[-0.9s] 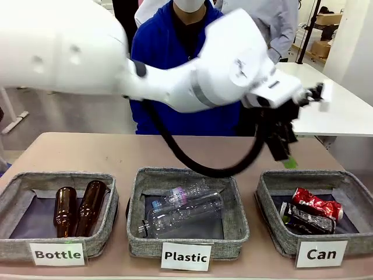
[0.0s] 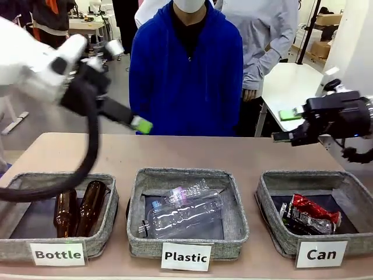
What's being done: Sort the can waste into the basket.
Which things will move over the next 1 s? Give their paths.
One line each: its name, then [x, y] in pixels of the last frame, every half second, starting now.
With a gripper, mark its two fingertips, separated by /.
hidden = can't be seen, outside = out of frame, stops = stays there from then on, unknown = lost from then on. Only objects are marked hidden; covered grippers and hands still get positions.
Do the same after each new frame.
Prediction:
robot's left gripper: [152, 129]/[142, 125] [61, 111]/[72, 130] [56, 109]/[69, 129]
robot's right gripper: [273, 137]/[279, 115] [269, 145]/[269, 124] [270, 144]/[270, 122]

